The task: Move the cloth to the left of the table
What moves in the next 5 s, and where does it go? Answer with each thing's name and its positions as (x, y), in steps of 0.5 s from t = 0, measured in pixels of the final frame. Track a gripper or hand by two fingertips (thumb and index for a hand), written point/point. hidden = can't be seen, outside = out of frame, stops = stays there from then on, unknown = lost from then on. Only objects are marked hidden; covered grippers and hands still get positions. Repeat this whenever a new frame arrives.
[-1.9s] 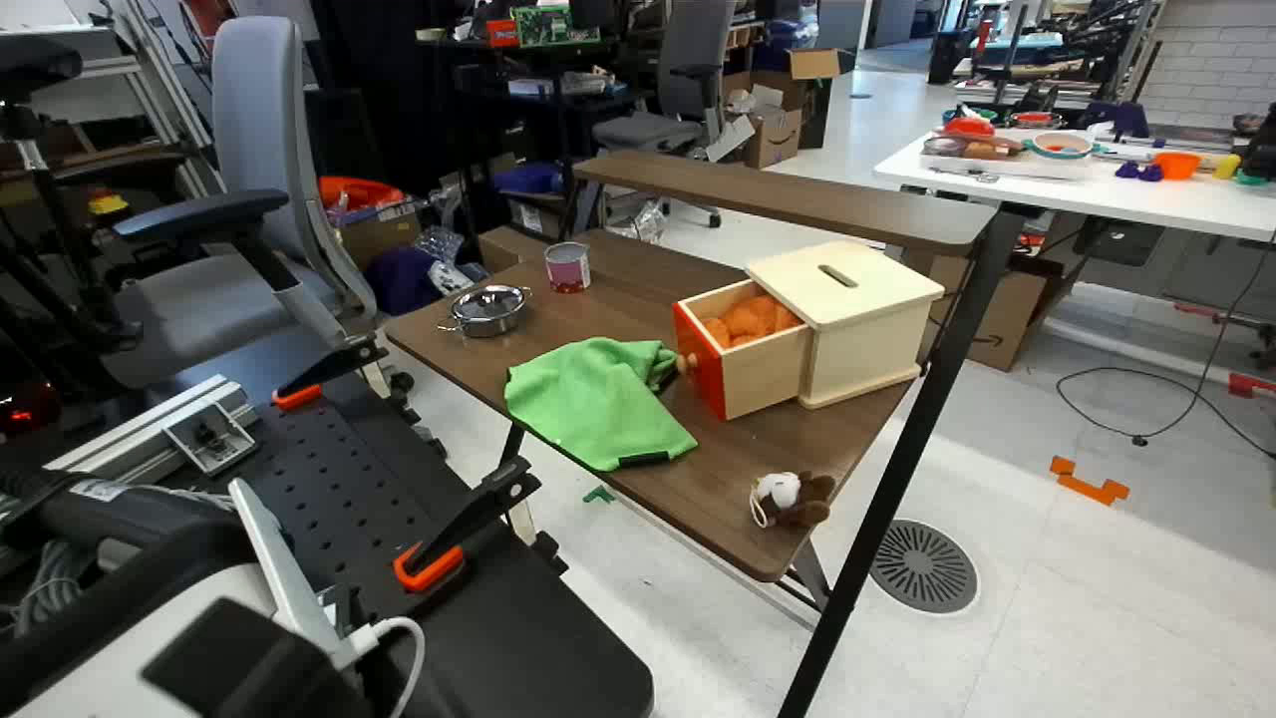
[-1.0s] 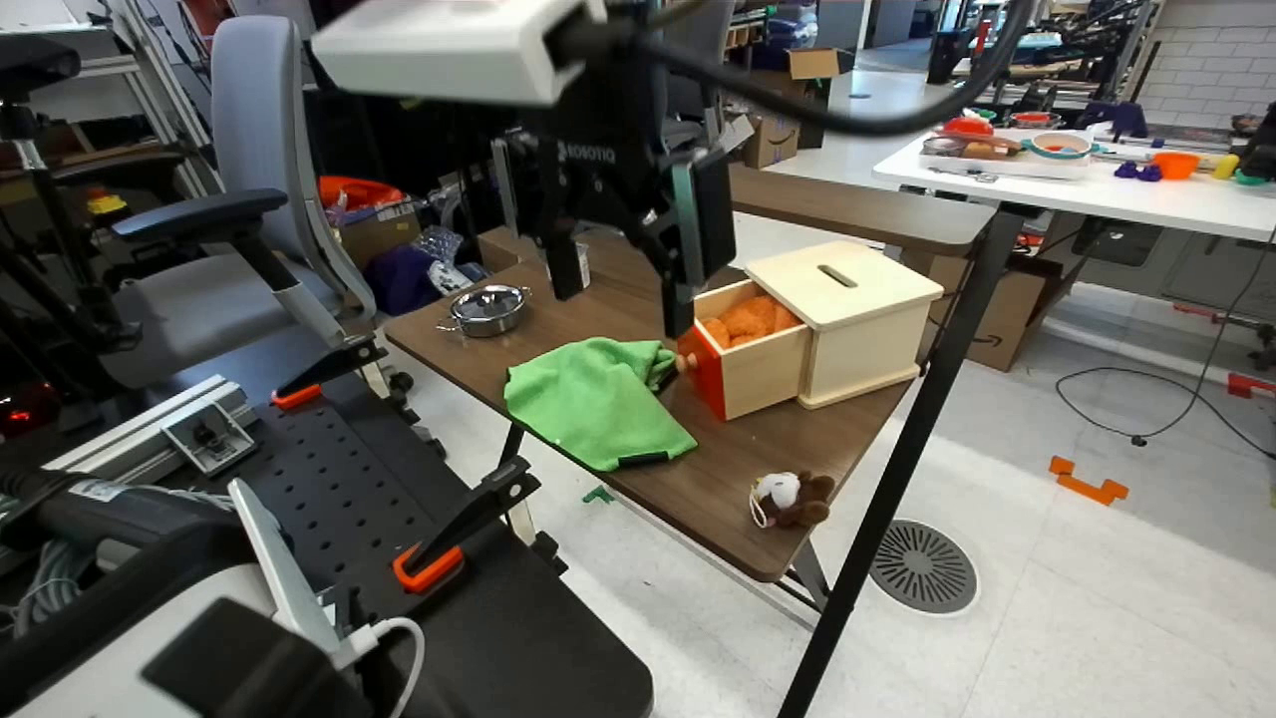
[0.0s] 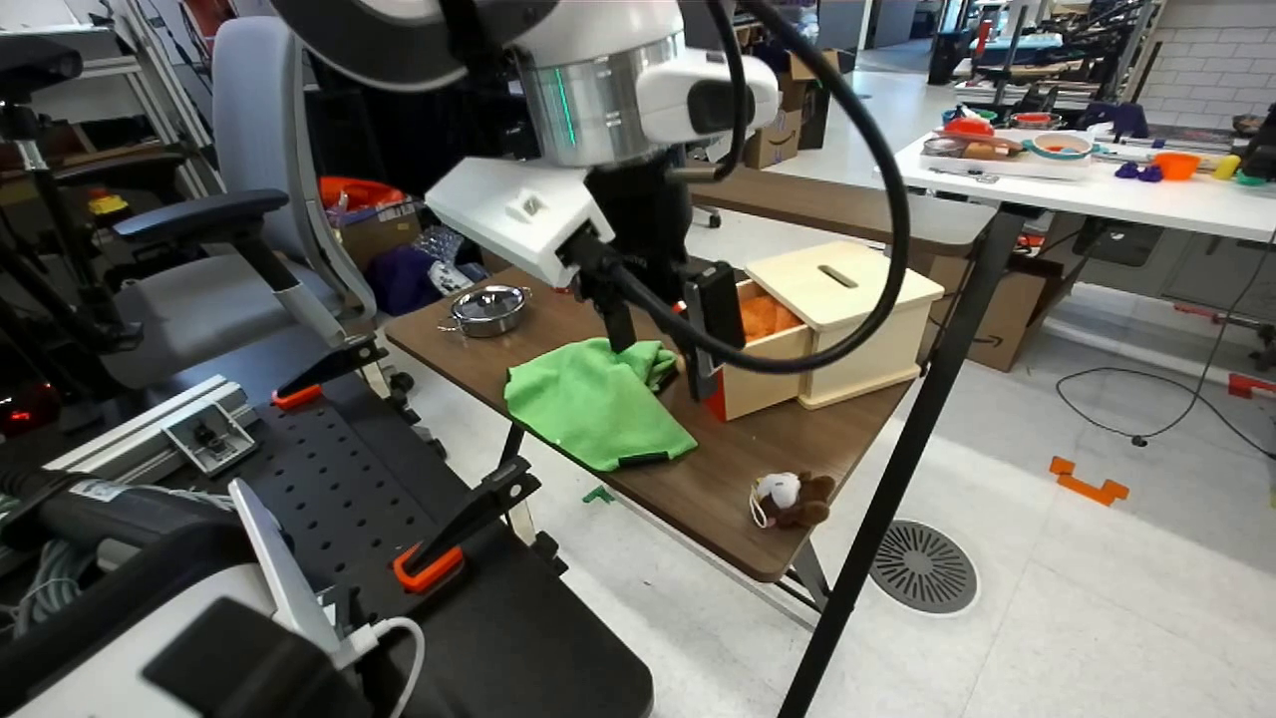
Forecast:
green cloth: (596, 401) (596, 401) (596, 401) (596, 401) (593, 404) (588, 399) (588, 377) (579, 341) (573, 323) (590, 313) (603, 311)
gripper: (702, 393)/(627, 351) (675, 474)/(616, 424) (671, 484)/(617, 435) (694, 490)/(640, 440) (680, 481)/(653, 455) (670, 446)/(668, 445) (604, 351)/(601, 350) (578, 265)/(577, 263) (581, 228)/(580, 227) (617, 216)/(616, 215) (654, 239)/(652, 237)

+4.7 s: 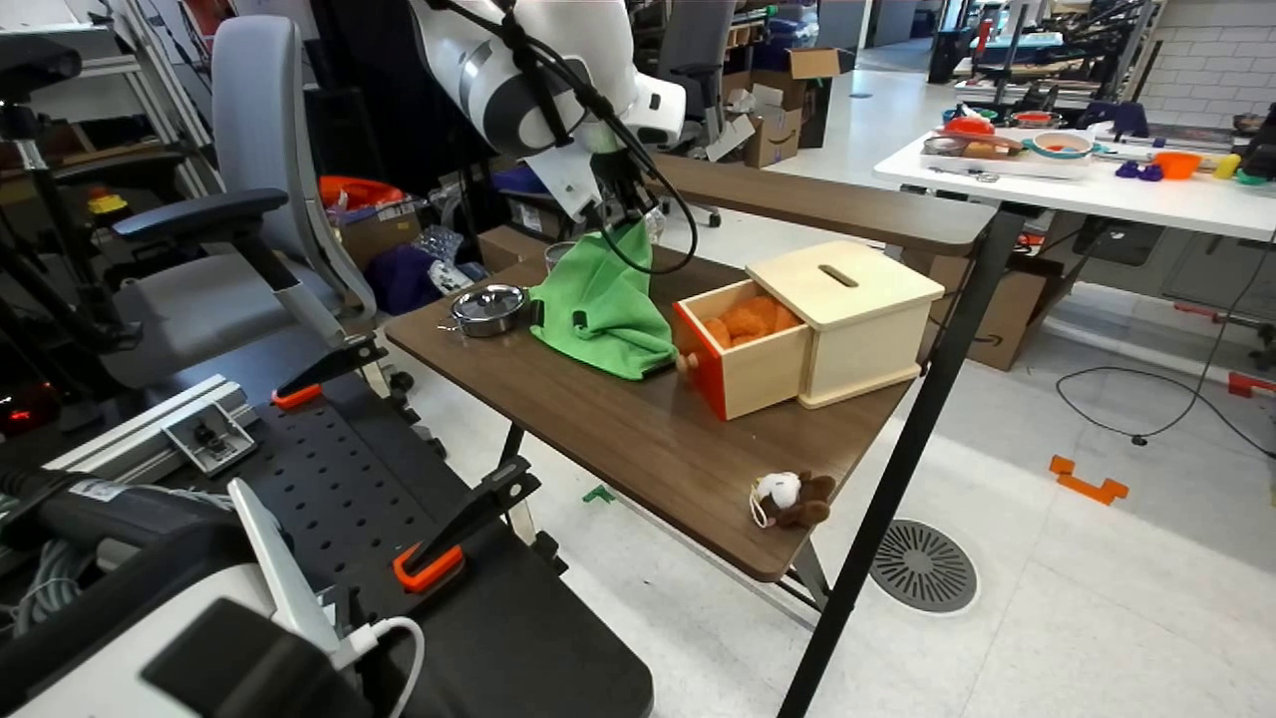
white VR controller: hidden hidden hidden hidden hidden hidden hidden hidden (1242, 614) (1241, 605) (1266, 600)
human hand: outside outside outside outside outside outside outside (1271, 682)/(1218, 675) (1265, 639)/(1175, 628) (1265, 635)/(1176, 628) (1274, 638)/(1228, 638)
gripper: (636, 220)/(634, 218) (663, 255)/(654, 244) (669, 261)/(640, 233) (615, 276)/(577, 244) (596, 269)/(555, 239) (576, 256)/(535, 229) (584, 250)/(542, 227) (593, 255)/(551, 234) (589, 268)/(548, 247) stops

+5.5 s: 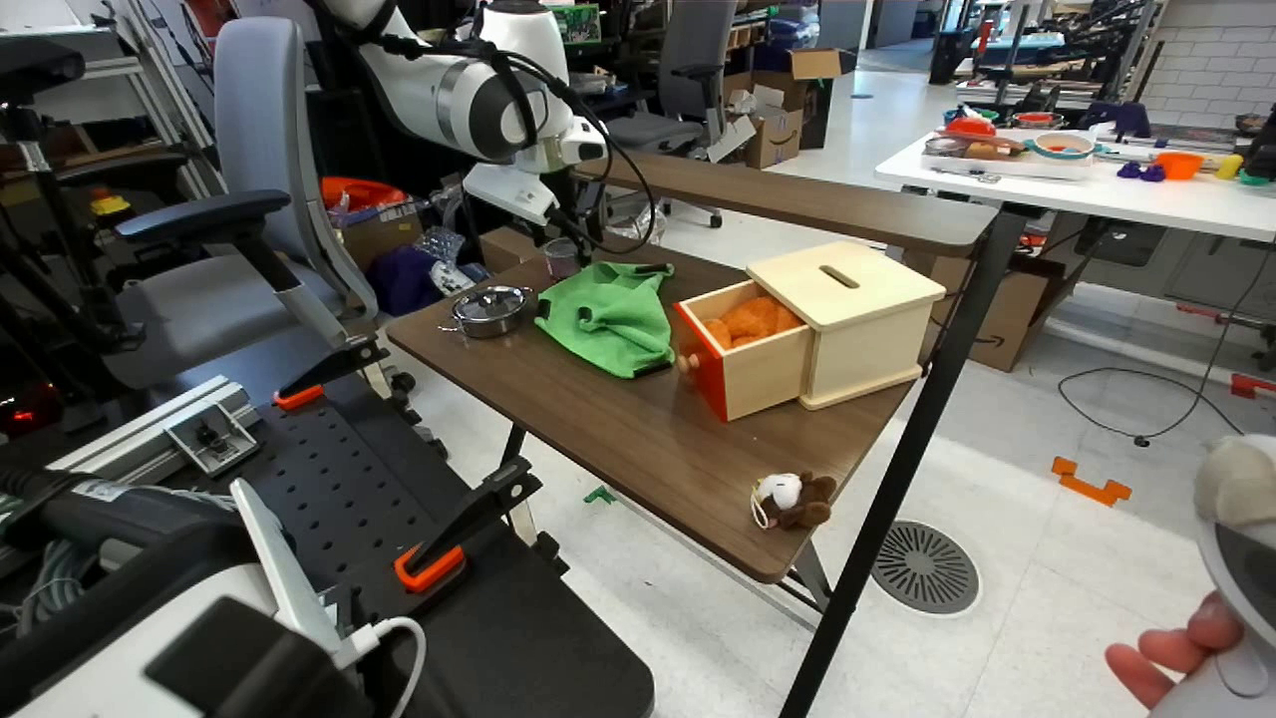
pink and red tin can: (562, 259) (563, 258) (561, 249) (558, 241) (595, 290) (633, 338) (649, 384) (645, 417) (637, 426) (629, 420) (624, 417)
gripper: (586, 263)/(544, 245) (581, 263)/(549, 249) (582, 256)/(550, 243) (572, 233)/(538, 220) (616, 254)/(576, 238) (664, 340)/(617, 315) (676, 393)/(626, 362) (670, 425)/(619, 393) (670, 445)/(617, 414) (657, 413)/(591, 379) (637, 310)/(574, 282)

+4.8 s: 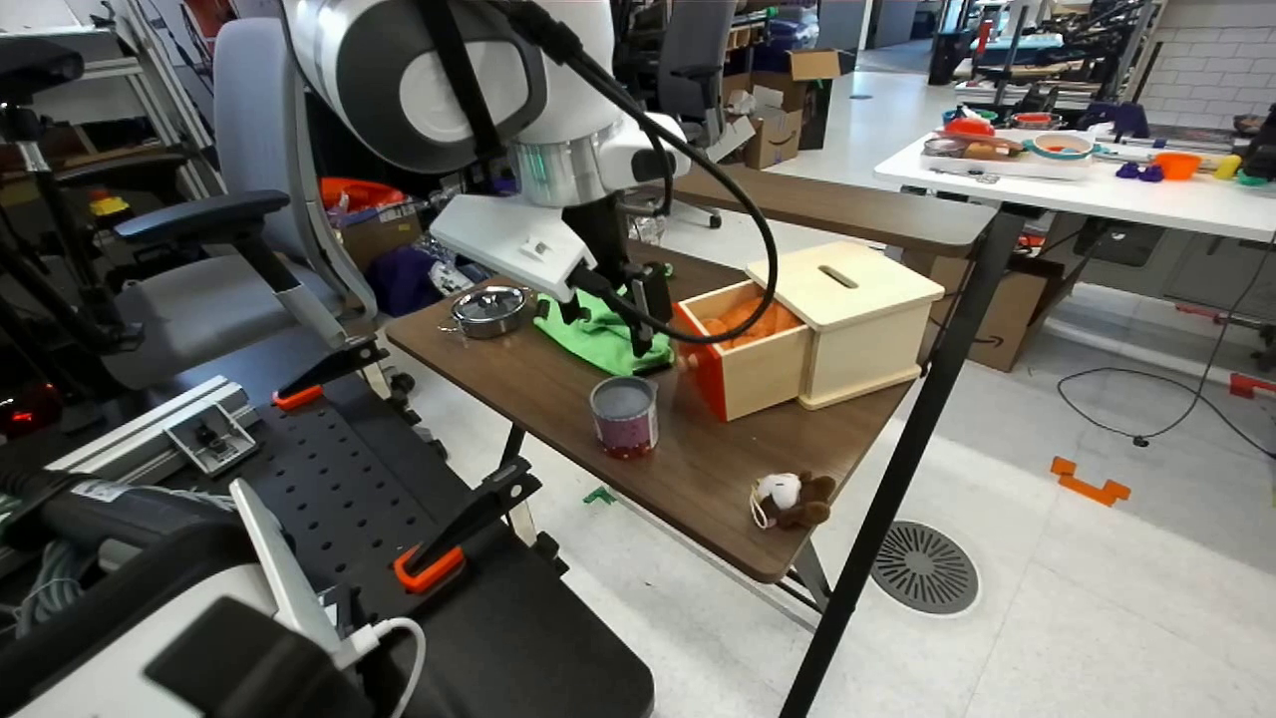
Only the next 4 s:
green cloth: (608, 317) (608, 317) (608, 317) (608, 317) (608, 312) (598, 299) (586, 286) (576, 274) (573, 271)
gripper: (640, 349)/(576, 320) (636, 286)/(576, 260) (631, 295)/(580, 270) (637, 331)/(593, 308) (635, 337)/(593, 314) (628, 329)/(588, 309) (610, 318)/(572, 301) (599, 305)/(563, 288) (592, 296)/(557, 279)

